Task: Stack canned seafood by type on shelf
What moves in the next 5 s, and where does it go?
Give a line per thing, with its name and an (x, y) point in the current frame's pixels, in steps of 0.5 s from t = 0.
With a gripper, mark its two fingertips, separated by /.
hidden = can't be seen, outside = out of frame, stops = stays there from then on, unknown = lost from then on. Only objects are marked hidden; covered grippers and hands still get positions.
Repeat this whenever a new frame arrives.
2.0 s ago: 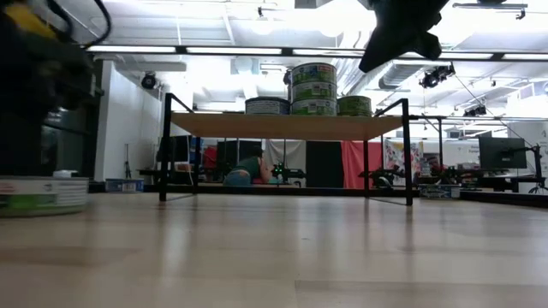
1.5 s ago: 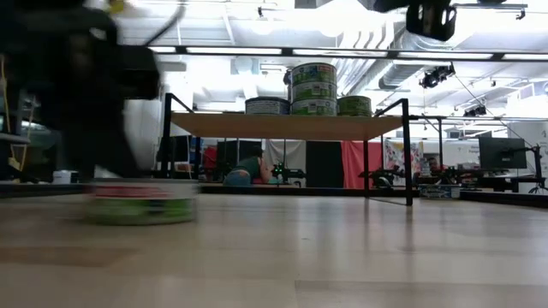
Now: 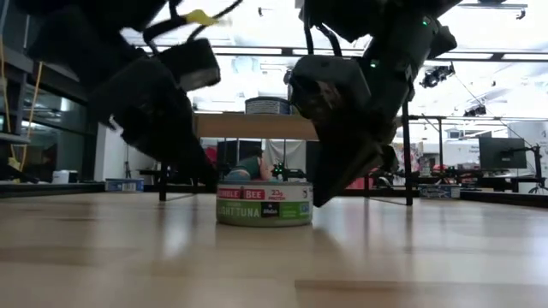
green tuna can: (265, 204) (208, 208) (208, 208) (209, 205) (211, 203) (202, 169) (173, 171) (156, 172) (152, 173) (156, 172) (161, 171)
robot's left gripper: (215, 167)/(215, 167) (185, 197)/(185, 197) (155, 89)/(155, 89) (166, 155)/(166, 155) (162, 179)/(162, 179) (151, 195)/(151, 195) (132, 200)/(132, 200) (130, 80)/(130, 80) (152, 125)/(152, 125) (148, 138)/(148, 138) (149, 143)/(149, 143)
robot's right gripper: (313, 207)/(313, 207) (259, 137)/(259, 137) (284, 157)/(284, 157) (294, 217)/(294, 217) (271, 195)/(271, 195) (227, 119)/(227, 119) (236, 101)/(236, 101) (226, 100)/(226, 100) (226, 100)/(226, 100) (225, 101)/(225, 101) (199, 80)/(199, 80)

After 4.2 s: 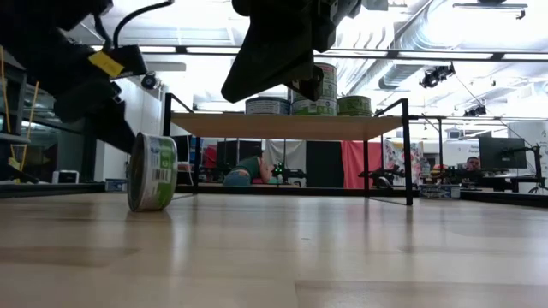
green tuna can: (152, 173) (158, 172) (162, 171) (158, 172) (156, 172) (148, 170) (127, 169) (113, 168) (123, 168) (157, 143) (198, 100)
robot's left gripper: (142, 142)/(142, 142) (151, 139)/(151, 139) (155, 138)/(155, 138) (165, 139)/(165, 139) (160, 140)/(160, 140) (148, 136)/(148, 136) (117, 138)/(117, 138) (82, 138)/(82, 138) (83, 143)/(83, 143) (62, 86)/(62, 86) (39, 46)/(39, 46)
robot's right gripper: (226, 100)/(226, 100) (222, 99)/(222, 99) (184, 71)/(184, 71) (144, 133)/(144, 133) (154, 145)/(154, 145) (155, 151)/(155, 151) (147, 148)/(147, 148) (157, 131)/(157, 131) (157, 65)/(157, 66) (140, 100)/(154, 112) (160, 148)/(162, 148)

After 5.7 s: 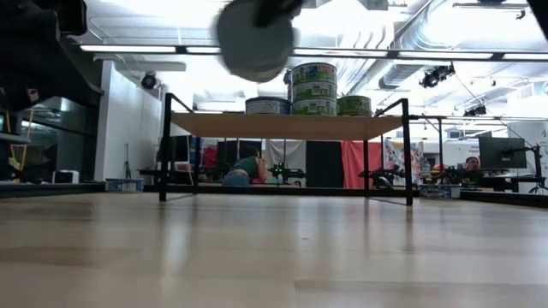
green tuna can: (255, 39) (404, 11) (347, 25) (311, 65) (309, 74) (309, 73) (307, 72) (307, 72) (307, 73) stops
robot's left gripper: (82, 74)/(82, 74) (107, 88)/(107, 88) (129, 96)/(129, 96) (114, 99)/(114, 99) stops
robot's right gripper: (254, 26)/(254, 35) (408, 2)/(415, 10) (342, 12)/(347, 22) (315, 58)/(320, 68) (311, 69)/(316, 78) (311, 69)/(317, 80) (304, 58)/(317, 82) (305, 58)/(318, 83) (306, 61)/(320, 85) (296, 65)/(315, 85) (309, 58)/(331, 75)

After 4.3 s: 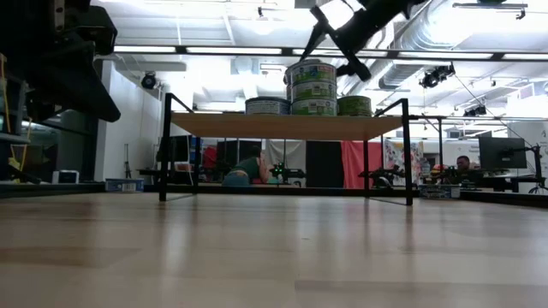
blue tuna can: (439, 192) (439, 192) (439, 192) (439, 192) (439, 192) (439, 192) (439, 192) (445, 192) (482, 195) (497, 198) (498, 202)
robot's left gripper: (112, 101)/(112, 101) (113, 101)/(113, 101) (110, 74)/(110, 74) (176, 25)/(176, 25) (165, 48)/(165, 48) (172, 27)/(172, 27) (180, 14)/(180, 14) (182, 17)/(182, 17) (186, 21)/(186, 21) (186, 21)/(186, 21) (176, 10)/(176, 10)
robot's right gripper: (300, 60)/(316, 82) (309, 62)/(331, 78) (320, 35)/(343, 54) (427, 66)/(456, 69) (476, 123)/(479, 124) (443, 154)/(443, 154) (436, 181)/(436, 181) (448, 189)/(448, 189) (489, 190)/(489, 190) (508, 193)/(508, 193) (522, 197)/(522, 197)

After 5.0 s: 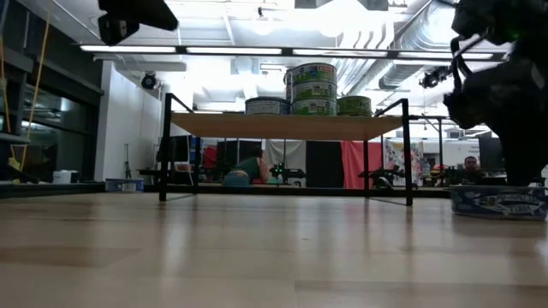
blue tuna can: (498, 202) (346, 206) (164, 205) (164, 205) (164, 205) (164, 205) (162, 195) (137, 176) (128, 167) (152, 169) (170, 169)
robot's left gripper: (176, 10)/(176, 10) (158, 16)/(158, 16) (177, 88)/(177, 88) (66, 134)/(66, 134) (109, 151)/(109, 151) (109, 141)/(109, 141) (103, 167)/(103, 167) (108, 179)/(108, 179) (121, 185)/(121, 185) (170, 162)/(170, 162) (211, 123)/(211, 123)
robot's right gripper: (522, 197)/(522, 197) (379, 203)/(379, 203) (259, 99)/(259, 99) (249, 137)/(249, 137) (281, 197)/(281, 197) (233, 228)/(233, 228) (227, 224)/(227, 224) (206, 138)/(206, 138) (199, 94)/(199, 94) (211, 89)/(211, 89) (217, 88)/(217, 88)

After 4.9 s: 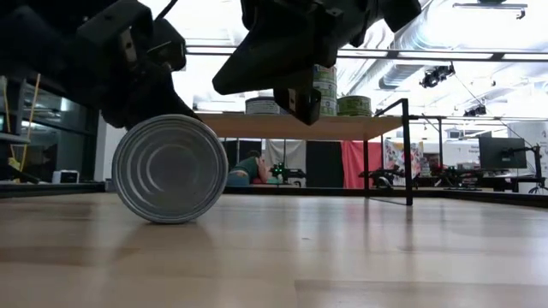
blue tuna can: (170, 169) (170, 169) (171, 169) (178, 161) (215, 126) (252, 90) (268, 86) (268, 92) stops
robot's left gripper: (210, 123)/(210, 123) (176, 57)/(176, 57) (148, 21)/(148, 21) outside outside outside outside outside (157, 26)/(157, 26) (153, 107)/(153, 107) (141, 143)/(141, 143)
robot's right gripper: (216, 90)/(216, 90) (190, 39)/(190, 41) (168, 92)/(172, 104) (177, 160)/(179, 154) (184, 9)/(189, 5) (259, 54)/(263, 48) (263, 79)/(266, 68) (256, 75)/(262, 62) (308, 38)/(309, 38) (367, 46)/(367, 47) (375, 42)/(375, 42)

